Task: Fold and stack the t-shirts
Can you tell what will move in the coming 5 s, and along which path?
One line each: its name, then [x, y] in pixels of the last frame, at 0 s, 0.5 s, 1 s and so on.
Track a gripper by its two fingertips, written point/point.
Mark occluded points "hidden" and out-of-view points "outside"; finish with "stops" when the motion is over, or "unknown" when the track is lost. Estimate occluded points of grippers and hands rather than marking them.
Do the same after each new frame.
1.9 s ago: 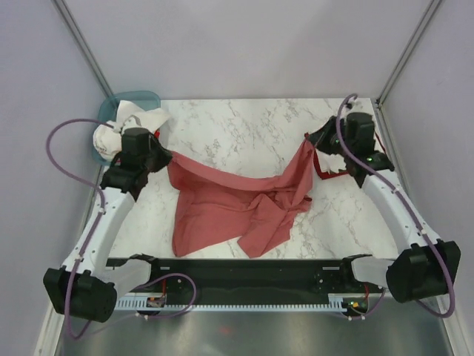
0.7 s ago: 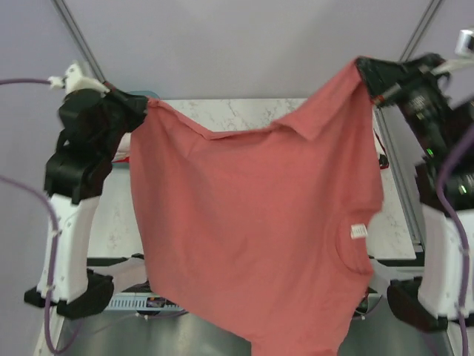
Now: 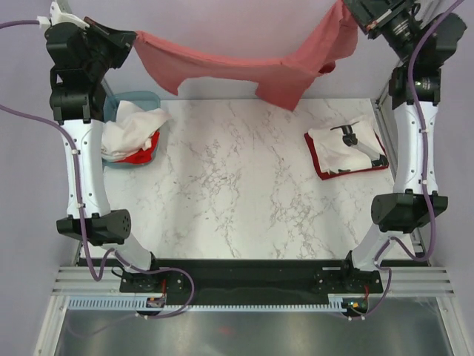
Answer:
salmon pink t-shirt: [259, 64] [237, 115] [239, 140] [240, 155] [240, 158] [239, 151] stops
robot's left gripper: [134, 34]/[134, 34] [168, 130]/[168, 130] [162, 175]/[162, 175] [154, 199]/[154, 199] [155, 202]/[155, 202] [155, 186]/[155, 186] [158, 171]/[158, 171] [156, 166]/[165, 146] [168, 193]/[178, 175] stops
robot's right gripper: [344, 0]/[344, 0] [306, 113]/[306, 113] [313, 163]/[313, 163] [324, 189]/[324, 189] [320, 190]/[320, 190] [316, 164]/[316, 164] [313, 148]/[313, 148] [305, 130]/[317, 138] [310, 152]/[319, 157] [307, 157]/[313, 160] [318, 153]/[324, 157]

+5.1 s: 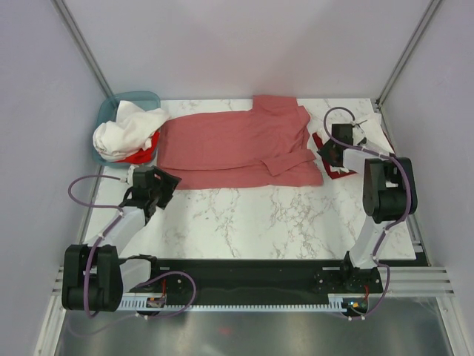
folded white printed t-shirt: [355, 144] [367, 145] stops
folded dark red t-shirt: [353, 151] [363, 151] stops
robot's left gripper: [171, 194]/[179, 179] [170, 194]/[179, 178] [168, 192]/[176, 177] [168, 194]/[175, 179] [166, 195]/[173, 181] [164, 198]/[168, 187] [166, 189]/[167, 185] [162, 188]/[162, 188] [160, 192]/[160, 192] stops
robot's right gripper: [322, 153]/[328, 159] [339, 159]/[344, 166] [322, 160]/[331, 169] [308, 182]/[317, 192] [311, 182]/[313, 186] [315, 183]/[315, 183] [315, 183]/[315, 183] [316, 182]/[320, 187] [319, 183]/[320, 184] [326, 176]/[334, 183] [315, 181]/[325, 191]

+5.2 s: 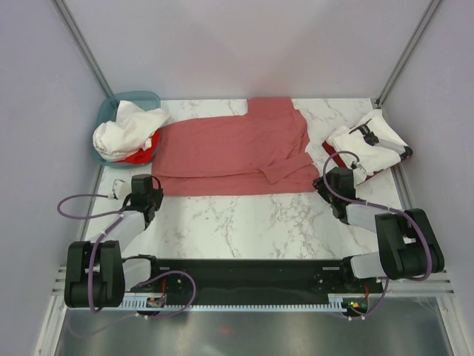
salmon pink t-shirt: [236, 152] [240, 152] [247, 143] [247, 167] [247, 182] stops
robot's left gripper: [159, 193]/[159, 193] [162, 192]/[162, 192] [153, 168]/[153, 168] [156, 203]/[156, 203] [153, 225]/[159, 206] [155, 182]/[169, 162] [168, 152]/[183, 137] [172, 141]/[187, 128] [170, 141]/[185, 129] [164, 139]/[180, 127] [165, 141]/[179, 133]
robot's right gripper: [315, 181]/[322, 188] [325, 177]/[325, 177] [337, 146]/[337, 146] [339, 188]/[339, 188] [339, 191]/[351, 203] [318, 160]/[329, 168] [286, 122]/[300, 128] [281, 116]/[296, 120] [283, 118]/[291, 119] [290, 119]/[290, 119] [290, 111]/[290, 111]

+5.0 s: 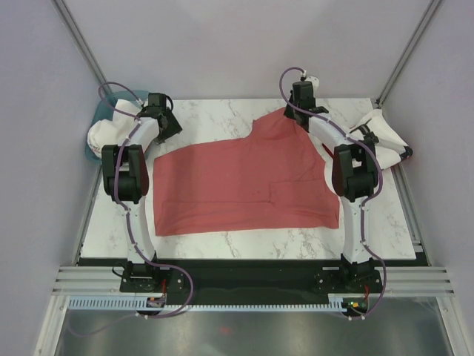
salmon pink t-shirt: [247, 182] [247, 184] [247, 184] [247, 185] [247, 185] [247, 186] [248, 194] [249, 198] stops
robot's left gripper: [165, 141]/[179, 133] [165, 158]/[177, 152] [168, 157]/[168, 157] [161, 157]/[169, 152] [166, 161]/[170, 158] [167, 160]/[167, 160] [164, 175]/[164, 175] [155, 200]/[169, 186] [163, 192]/[177, 179] [160, 187]/[171, 172] [157, 193]/[166, 177]
robot's right gripper: [290, 111]/[290, 111] [294, 117]/[294, 117] [296, 122]/[296, 122] [298, 121]/[298, 121] [298, 123]/[298, 123] [300, 127]/[300, 127] [309, 143]/[309, 143] [318, 173]/[332, 180] [290, 167]/[304, 171] [219, 172]/[230, 169] [197, 183]/[207, 179]

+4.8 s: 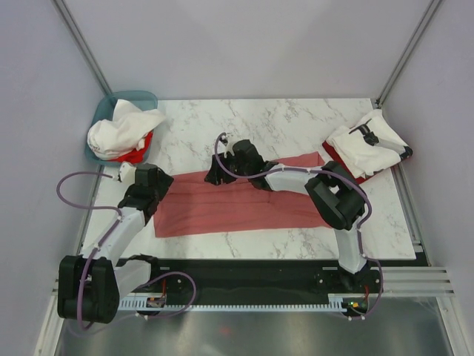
robot's left gripper: [158, 192]/[168, 176] [153, 194]/[161, 177] [153, 196]/[159, 179] [154, 197]/[160, 180] [154, 197]/[161, 180] [153, 197]/[160, 180] [153, 193]/[161, 177] [148, 192]/[154, 176] [143, 197]/[147, 180] [151, 203]/[156, 187] [174, 189]/[182, 179]
robot's right gripper: [206, 179]/[216, 175] [192, 192]/[201, 187] [189, 193]/[198, 187] [180, 189]/[190, 183] [173, 207]/[181, 199] [175, 212]/[181, 203] [177, 208]/[183, 200] [169, 204]/[177, 195] [164, 213]/[170, 206] [191, 189]/[200, 182] [267, 160]/[283, 161]

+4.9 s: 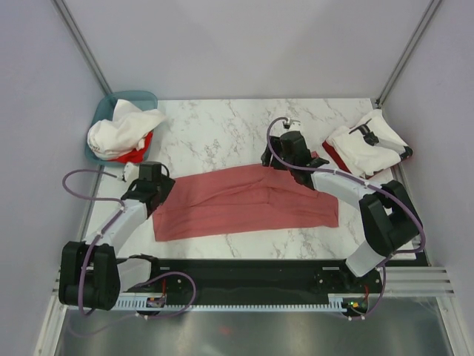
robot's left gripper: [166, 192]/[172, 181] [225, 172]/[238, 169] [268, 164]/[278, 164] [269, 167]/[275, 167] [273, 169]/[276, 169] [274, 172]/[274, 172] [273, 177]/[273, 177] [270, 199]/[270, 199] [274, 212]/[279, 215] [275, 181]/[286, 186] [278, 190]/[287, 193]
robot's right gripper: [262, 157]/[278, 159] [283, 160]/[298, 162] [303, 164]/[309, 166] [302, 164]/[306, 166] [304, 165]/[307, 167] [304, 166]/[307, 167] [305, 166]/[309, 168] [306, 167]/[309, 168] [306, 166]/[310, 168] [305, 167]/[314, 171] [303, 170]/[310, 174]

